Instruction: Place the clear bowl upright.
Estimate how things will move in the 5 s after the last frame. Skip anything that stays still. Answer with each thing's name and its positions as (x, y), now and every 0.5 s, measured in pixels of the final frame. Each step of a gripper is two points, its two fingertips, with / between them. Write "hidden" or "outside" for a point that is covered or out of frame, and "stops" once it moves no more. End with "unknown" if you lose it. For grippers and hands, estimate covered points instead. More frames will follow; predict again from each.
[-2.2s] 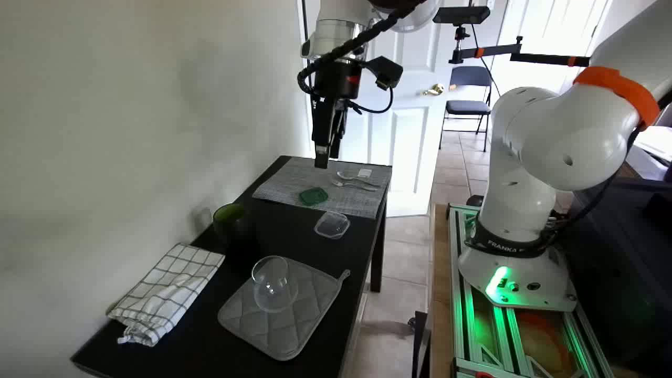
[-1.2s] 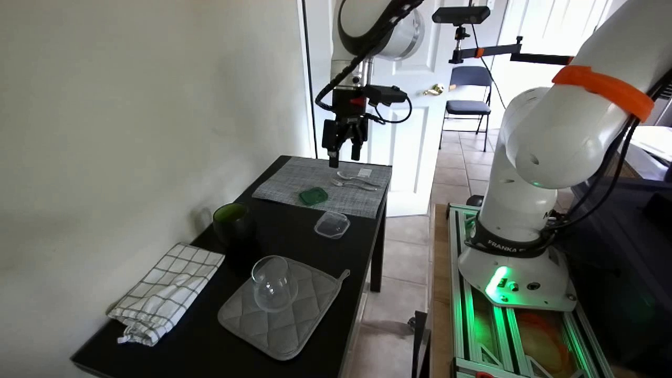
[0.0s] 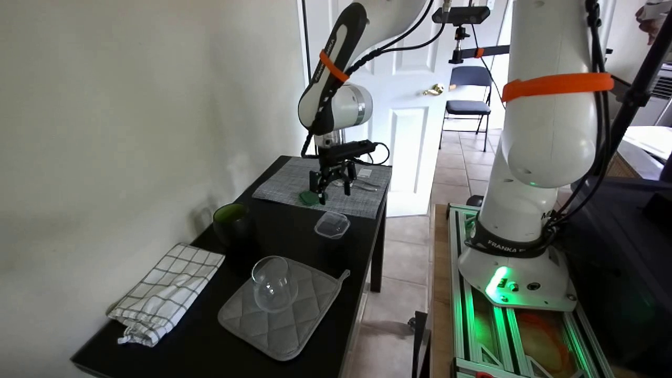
clear square plastic bowl: (332, 226) (332, 226) (332, 226) (331, 227) (328, 230) (325, 234) (325, 237) stops
gripper: (347, 194)/(324, 204) (341, 209)/(317, 215) (343, 217)/(318, 220) (346, 220)/(321, 222) (339, 222)/(313, 222) (339, 225)/(312, 224) (336, 228)/(316, 228) (337, 224)/(310, 226) (331, 218)/(308, 229) (330, 220)/(310, 235) (322, 225)/(302, 240)

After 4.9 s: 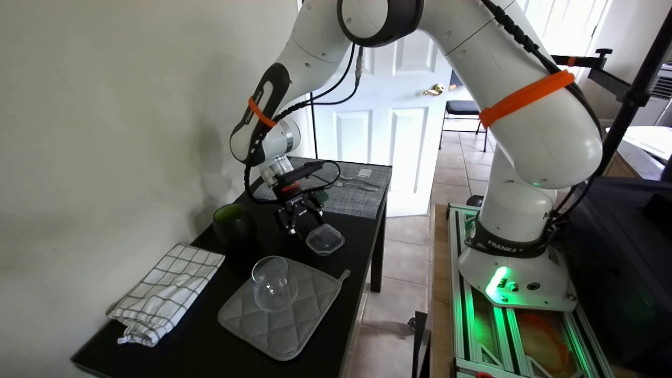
clear square plastic bowl: (324, 240) (325, 240) (327, 240) (331, 241) (336, 241) stops
gripper: (323, 224)/(303, 238) (324, 226)/(304, 241) (329, 228)/(310, 243) (335, 228)/(316, 244) (339, 226)/(321, 242) (342, 226)/(322, 242) (343, 229)/(324, 241) (345, 227)/(322, 242) (347, 223)/(321, 237) (351, 232)/(325, 244) (350, 234)/(323, 244)

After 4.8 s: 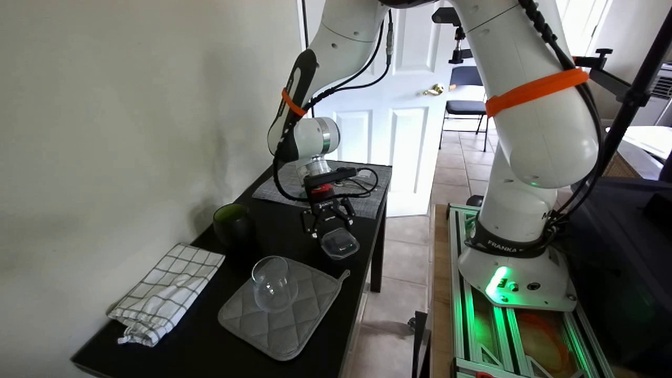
clear square plastic bowl: (339, 244) (334, 236) (329, 229) (311, 215) (294, 203) (283, 199) (280, 213) (279, 226) (279, 237) (278, 246) (278, 252)
gripper: (350, 234)/(324, 245) (346, 233)/(323, 242) (337, 219)/(317, 230) (318, 205)/(300, 218) (299, 190)/(282, 204) (288, 188)/(272, 201) (282, 208)/(268, 223) (283, 215)/(271, 232) (281, 224)/(272, 241) (276, 231)/(268, 249) (280, 241)/(274, 259)

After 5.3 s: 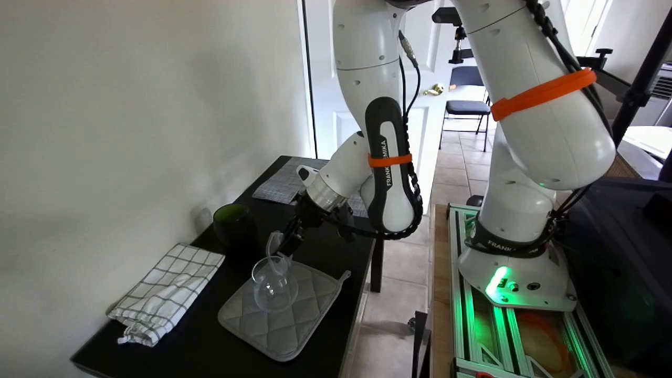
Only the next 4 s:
clear square plastic bowl: (278, 254) (285, 252) (291, 248) (298, 244) (304, 246) stops
gripper: (280, 242)/(274, 260) (289, 243)/(284, 265) (295, 232)/(290, 253) (305, 228)/(300, 251) (315, 231)/(311, 253) (338, 245)/(335, 269) (334, 243)/(329, 266) (324, 231)/(316, 253) (315, 214)/(305, 235)

